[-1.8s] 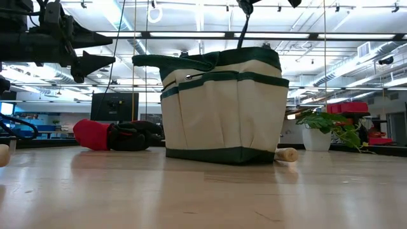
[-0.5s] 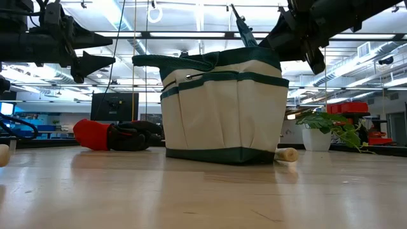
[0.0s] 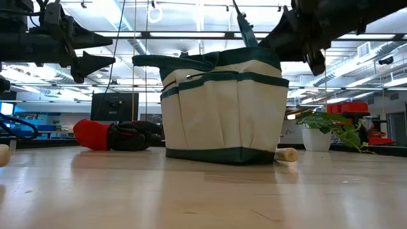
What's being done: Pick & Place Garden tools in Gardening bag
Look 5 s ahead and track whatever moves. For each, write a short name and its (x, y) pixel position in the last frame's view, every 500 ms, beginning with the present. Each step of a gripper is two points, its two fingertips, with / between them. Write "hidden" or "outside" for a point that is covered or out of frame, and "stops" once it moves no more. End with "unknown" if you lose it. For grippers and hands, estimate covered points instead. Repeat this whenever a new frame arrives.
green pruning shears: (249, 36) (244, 38) (237, 42) (229, 48) hidden hidden hidden hidden hidden hidden hidden
robot's right gripper: (251, 55)/(252, 57) (242, 56)/(243, 57) (242, 57)/(245, 61) (243, 58)/(246, 62) (242, 57)/(245, 62) (241, 55)/(246, 63) (243, 36)/(247, 43) (275, 49)/(278, 58) (302, 85)/(306, 94) (295, 121)/(301, 129) (290, 141)/(301, 152)

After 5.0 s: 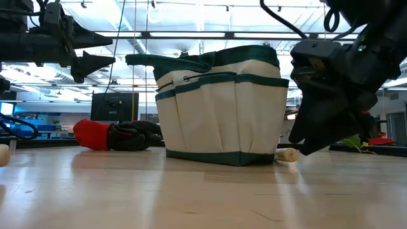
wooden-handled hand rake: (272, 153) (272, 155) (271, 155) (272, 154) (275, 154) (268, 132) (261, 110) hidden (227, 33) (226, 26) (228, 25)
robot's right gripper: (290, 141)/(301, 152) (281, 149)/(294, 160) (278, 151)/(291, 163) (292, 163)/(300, 169) (294, 163)/(297, 166) (294, 155)/(297, 156) (275, 113)/(277, 115) (250, 55)/(252, 58) (239, 32)/(240, 36) (241, 26)/(241, 30) (244, 31)/(245, 35)

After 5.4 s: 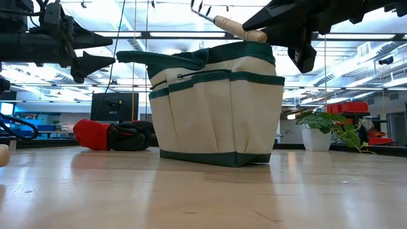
wooden-handled hand rake: (228, 25) (212, 45) (214, 46) hidden hidden hidden hidden hidden hidden hidden hidden
robot's left gripper: (115, 60)/(113, 43) (115, 60)/(113, 43) (115, 60)/(113, 43) (115, 60)/(113, 43) (115, 60)/(113, 43) (115, 60)/(113, 43) (115, 60)/(113, 43) (115, 60)/(113, 43) (110, 58)/(98, 33) (79, 79)/(63, 44) (51, 89)/(25, 52)
robot's right gripper: (245, 29)/(246, 39) (244, 29)/(246, 40) (243, 31)/(244, 41) (241, 27)/(244, 46) (245, 11)/(246, 32) (272, 25)/(272, 42) (259, 39)/(261, 55) (250, 24)/(251, 40) outside/(244, 12) outside/(246, 16) outside/(246, 16)

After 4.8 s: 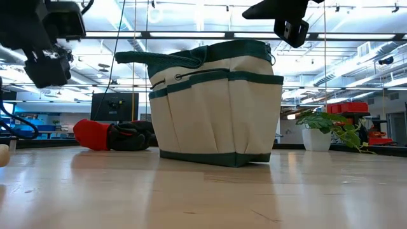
wooden-handled cultivator: (3, 155) (3, 155) (3, 155) (3, 155) (3, 153) (14, 112) (29, 61) (93, 6) (149, 7) (189, 12) (199, 33)
robot's left gripper: (65, 85)/(47, 51) (7, 105)/outside outside outside outside outside outside (117, 2)/outside outside outside (210, 31)/(207, 30)
robot's right gripper: outside/(246, 16) outside/(248, 14) outside/(249, 13) outside/(250, 12) outside/(252, 11) outside/(252, 11) outside/(252, 11) outside/(252, 14) (261, 10)/(259, 25) (266, 26)/(264, 40) (274, 60)/(274, 67)

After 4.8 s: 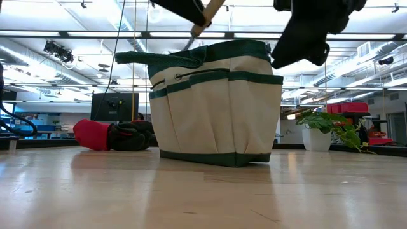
wooden-handled cultivator: (198, 29) (200, 39) hidden hidden hidden hidden hidden hidden hidden hidden hidden
robot's left gripper: (207, 22)/(203, 21) (204, 44)/(200, 43) (200, 57)/(194, 56) (202, 57)/(194, 54) (186, 31)/(181, 29) (139, 54)/(138, 55) (121, 66)/(119, 67) (110, 92)/(107, 92) (106, 117)/(104, 118) (106, 117)/(105, 115) (110, 116)/(108, 113)
robot's right gripper: (273, 58)/(274, 66) (273, 57)/(274, 63) (273, 30)/(273, 35) (274, 28)/(274, 33) (274, 30)/(274, 35) (273, 31)/(273, 36) (270, 32)/(271, 37) (269, 31)/(270, 36) (254, 36)/(255, 38) (240, 17)/(243, 18) (244, 30)/(246, 32)

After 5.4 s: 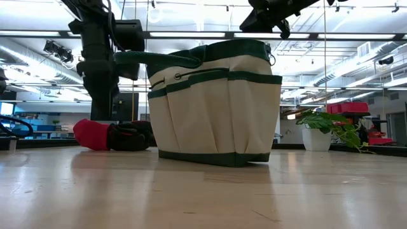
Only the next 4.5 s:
red and black gloves: (117, 135) (116, 135) (114, 135) (115, 135) (120, 134) (132, 110) (145, 29) (156, 1) (179, 6) (195, 23)
robot's left gripper: (111, 118)/(109, 117) (112, 122)/(109, 124) (108, 133)/(103, 137) (112, 138)/(110, 140) (117, 137)/(117, 137) (132, 113)/(132, 113) (145, 31)/(144, 28) outside outside (192, 15)/(189, 11)
robot's right gripper: (240, 28)/(242, 30) (241, 32)/(243, 33) (240, 31)/(242, 33) (240, 33)/(242, 35) (239, 36)/(241, 37) (228, 49)/(230, 51) stops

